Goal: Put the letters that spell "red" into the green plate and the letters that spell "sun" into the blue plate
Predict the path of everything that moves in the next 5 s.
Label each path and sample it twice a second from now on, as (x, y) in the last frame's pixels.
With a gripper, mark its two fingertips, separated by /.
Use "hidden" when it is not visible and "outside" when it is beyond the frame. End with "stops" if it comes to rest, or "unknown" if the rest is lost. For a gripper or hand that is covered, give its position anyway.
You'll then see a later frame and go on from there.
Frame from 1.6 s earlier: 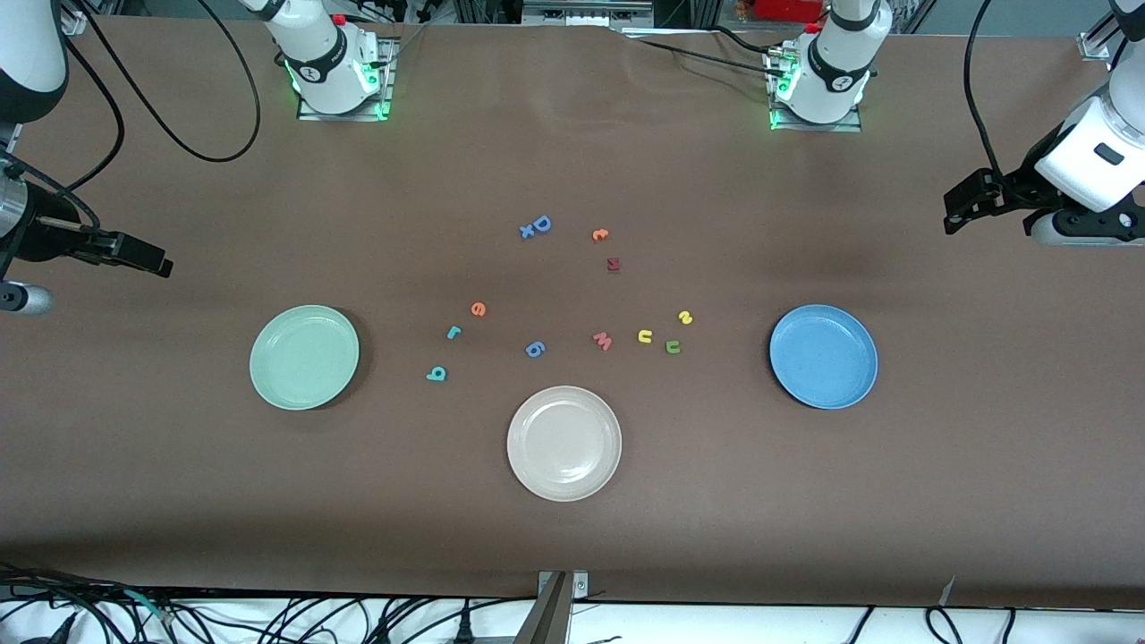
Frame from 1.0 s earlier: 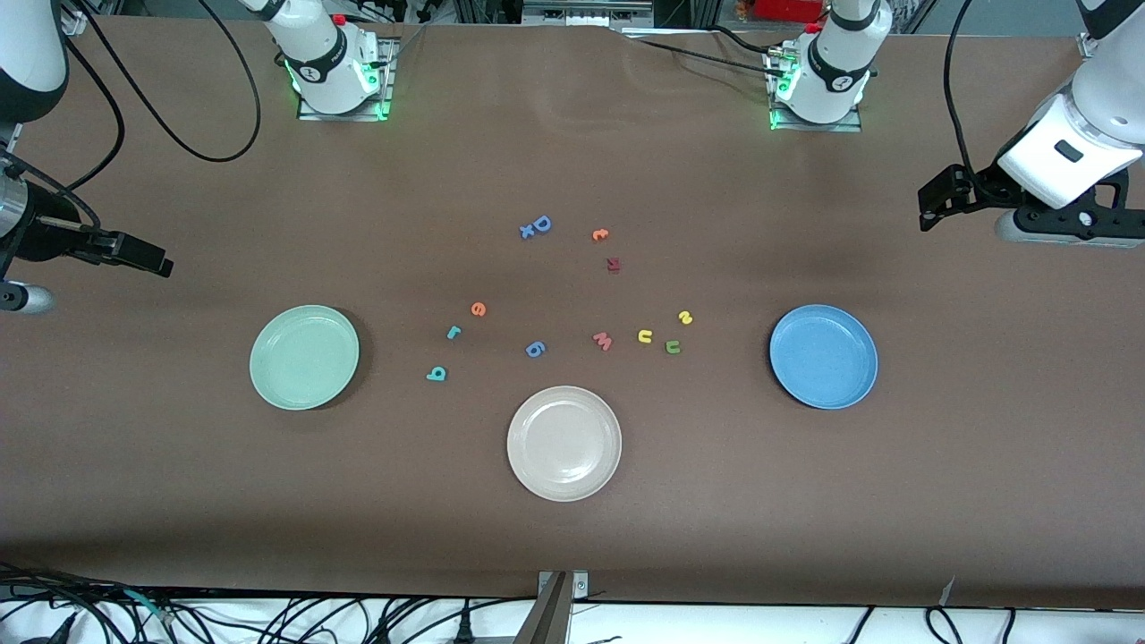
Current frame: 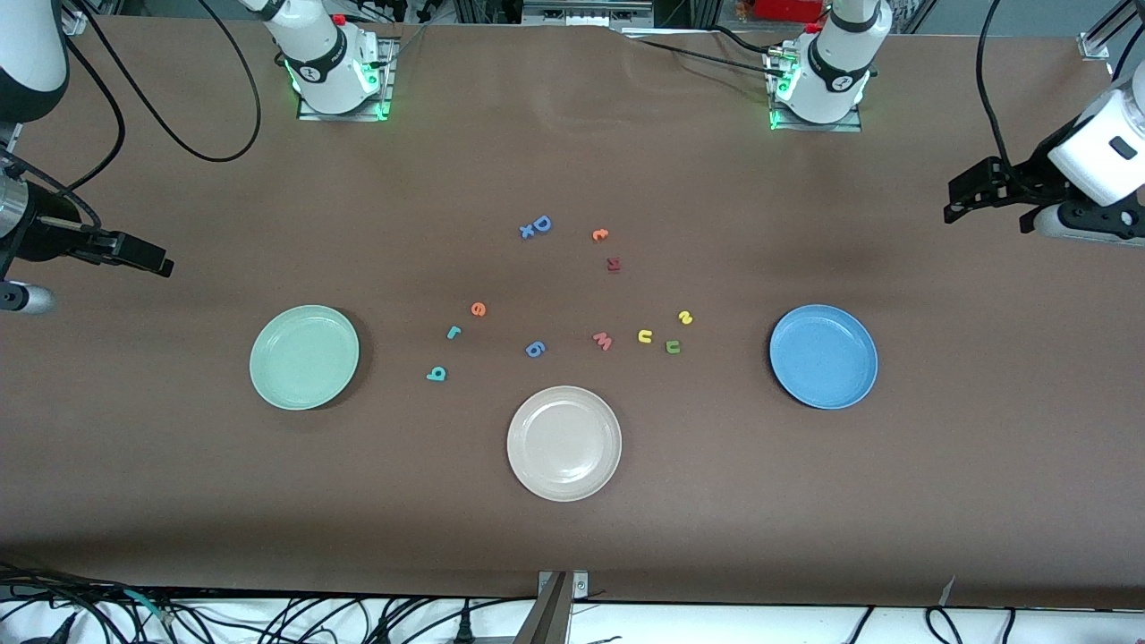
robot's left gripper: (947, 216)/(1016, 225) (936, 215)/(1008, 224) (936, 215)/(1008, 224) (936, 216)/(1008, 223) (936, 216)/(1008, 223) (936, 216)/(1007, 223) (936, 216)/(1007, 223) (936, 216)/(1007, 223) (936, 216)/(1007, 223) (937, 216)/(1009, 223) (893, 230)/(961, 241)
robot's right gripper: (106, 259)/(169, 270) (106, 259)/(169, 270) (106, 259)/(169, 270) (106, 259)/(169, 270) (106, 259)/(169, 270) (106, 259)/(169, 270) (106, 259)/(169, 270) (106, 259)/(169, 270) (107, 259)/(169, 270) (121, 261)/(183, 272) (188, 282)/(245, 298)

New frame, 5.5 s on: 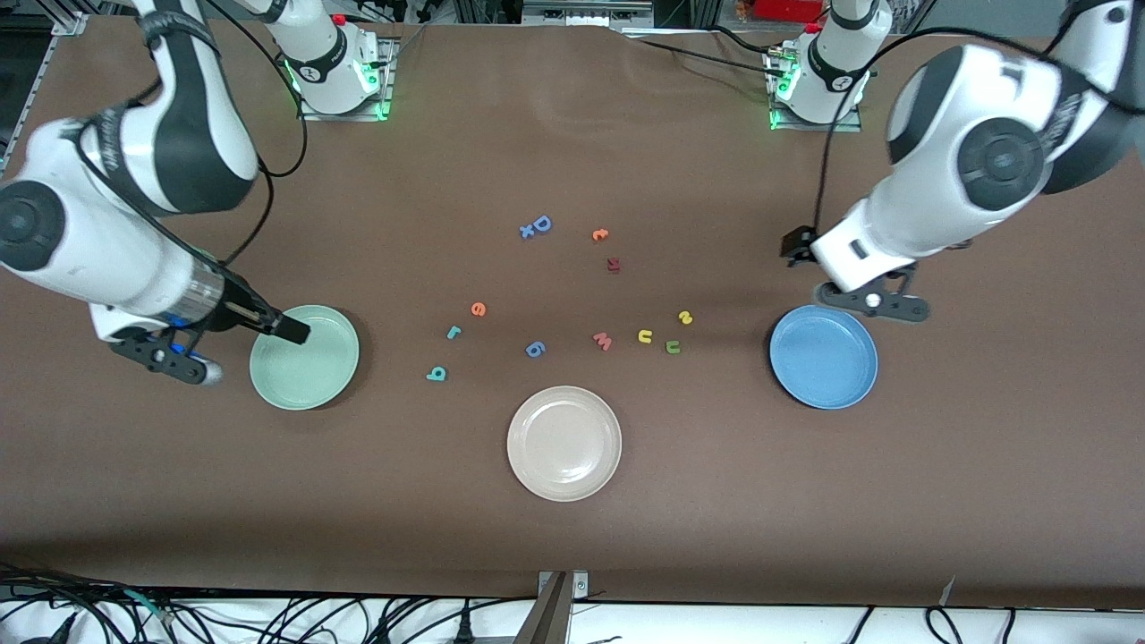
robot's left gripper: (793, 260)/(853, 272) (713, 286)/(768, 299) (673, 309)/(722, 319) (665, 310)/(710, 318) (660, 306)/(704, 315) (663, 306)/(706, 315) (662, 311)/(704, 319) (672, 316)/(693, 320) (680, 312)/(694, 315) (766, 321)/(782, 324) (816, 333)/(832, 337)
robot's right gripper: (253, 315)/(305, 336) (319, 333)/(365, 358) (383, 353)/(423, 380) (411, 362)/(448, 389) (415, 368)/(451, 395) (421, 368)/(451, 392) (432, 372)/(450, 386) (435, 374)/(446, 383) (418, 373)/(431, 381) (343, 362)/(358, 369) (299, 359)/(315, 363)

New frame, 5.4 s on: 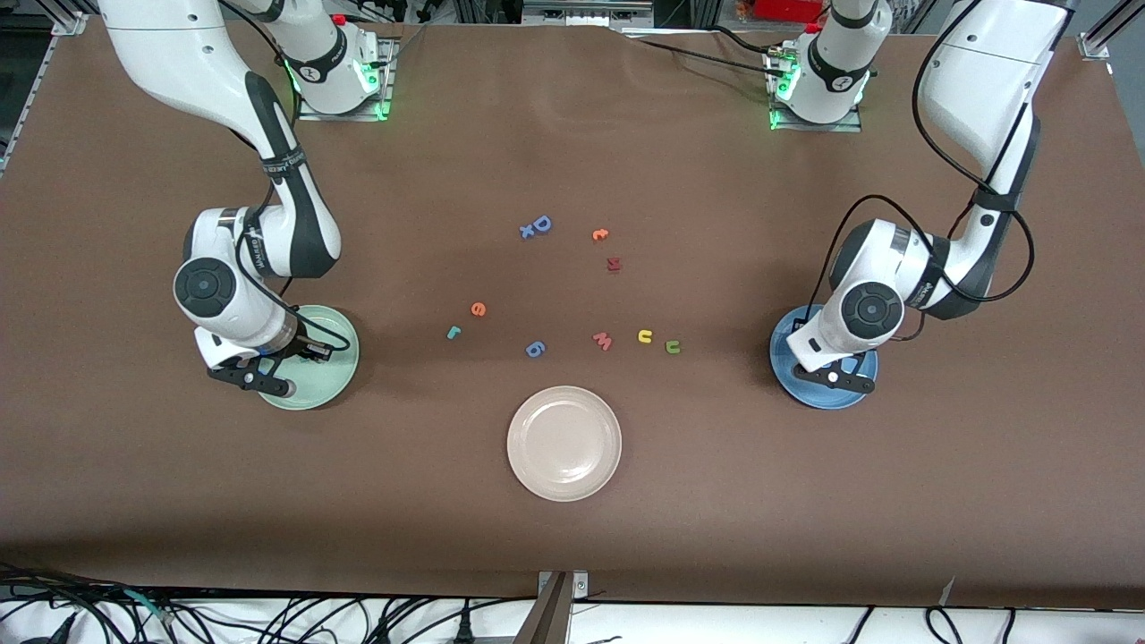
robot's left gripper: (814, 336)/(836, 341) (797, 338)/(847, 349) (720, 325)/(770, 338) (663, 329)/(709, 340) (650, 331)/(695, 341) (656, 336)/(700, 346) (665, 341)/(691, 346) (673, 347)/(686, 350) (739, 354)/(753, 358) (799, 352)/(812, 357) (795, 349)/(813, 355)
robot's right gripper: (304, 354)/(318, 358) (301, 353)/(324, 359) (302, 347)/(345, 364) (357, 340)/(395, 363) (399, 339)/(430, 369) (433, 325)/(463, 356) (439, 319)/(467, 351) (450, 327)/(466, 344) (456, 334)/(462, 340) (453, 331)/(459, 337) (408, 337)/(416, 343)

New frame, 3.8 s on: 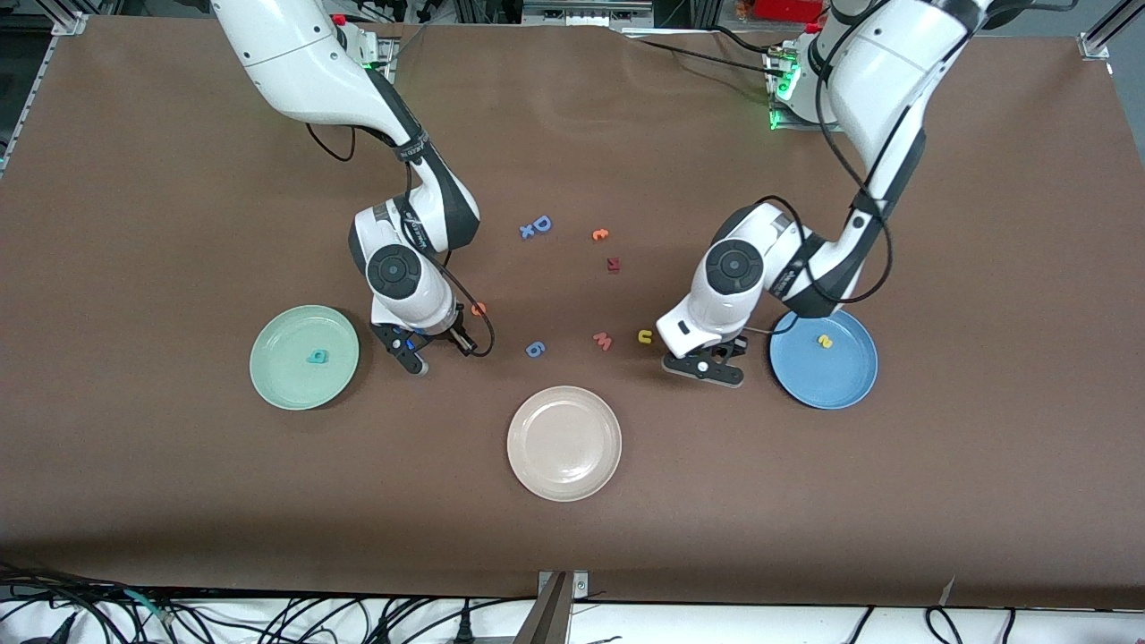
robot's left gripper: (695, 349)/(708, 353) (782, 358)/(796, 362) (799, 348)/(813, 352) (789, 349)/(824, 360) (744, 331)/(793, 348) (664, 311)/(712, 327) (627, 319)/(673, 331) (626, 323)/(667, 334) (627, 329)/(662, 338) (637, 336)/(650, 340) (683, 346)/(697, 349)
robot's right gripper: (454, 331)/(464, 342) (456, 334)/(462, 340) (437, 333)/(444, 339) (370, 340)/(378, 345) (309, 341)/(318, 345) (291, 338)/(300, 342) (293, 342)/(303, 345) (283, 336)/(323, 350) (359, 324)/(399, 347) (413, 321)/(448, 347) (444, 313)/(479, 339)

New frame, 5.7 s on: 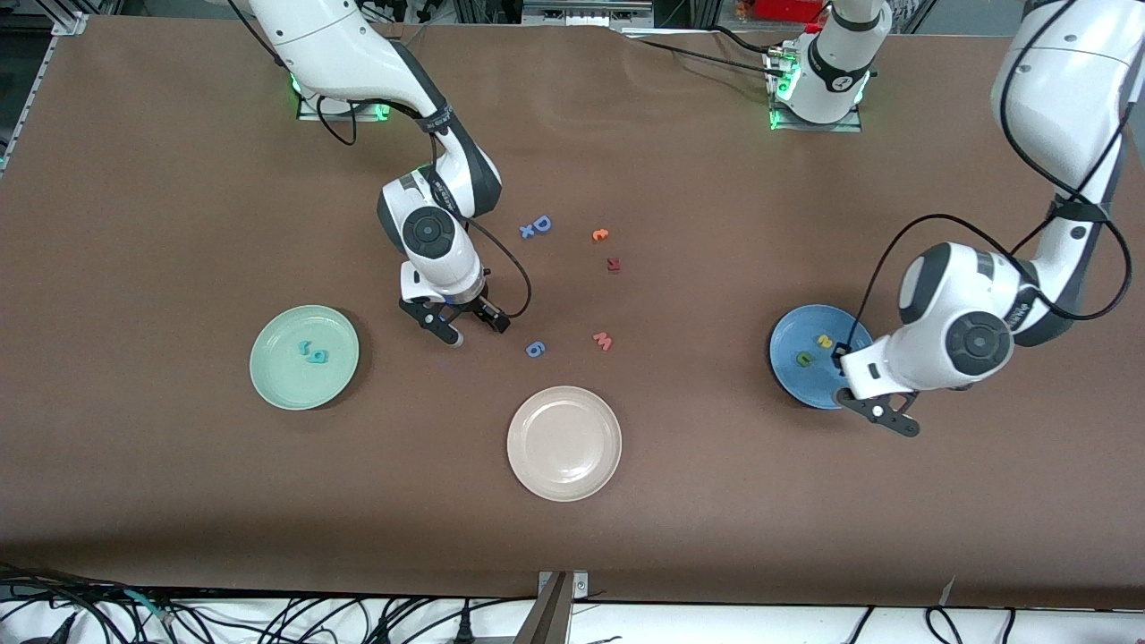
robot's left gripper: (843, 369)/(857, 376) (833, 363)/(845, 370) (834, 364)/(863, 379) (836, 342)/(885, 369) (838, 269)/(898, 293) (881, 245)/(953, 266) (934, 258)/(1008, 270) (939, 240)/(1014, 250) (939, 234)/(1013, 245) (934, 222)/(1005, 232) (940, 223)/(1010, 232)
robot's right gripper: (463, 301)/(497, 326) (470, 307)/(493, 324) (476, 311)/(487, 320) (473, 310)/(484, 319) (421, 327)/(434, 335) (344, 340)/(359, 345) (300, 342)/(317, 347) (283, 335)/(331, 350) (262, 319)/(316, 335) (242, 300)/(300, 315) (187, 271)/(246, 285)

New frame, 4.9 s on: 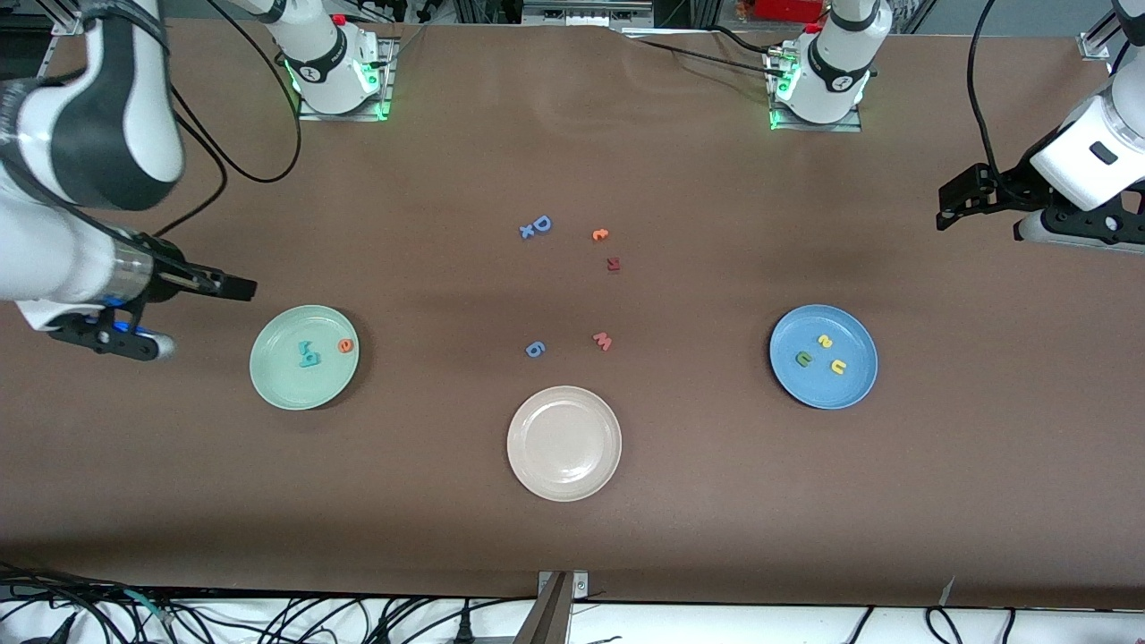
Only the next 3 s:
robot's right gripper: (194, 274)/(253, 289) (162, 249)/(225, 258) (160, 219)/(225, 226) (150, 215)/(216, 222) (124, 221)/(189, 233) stops

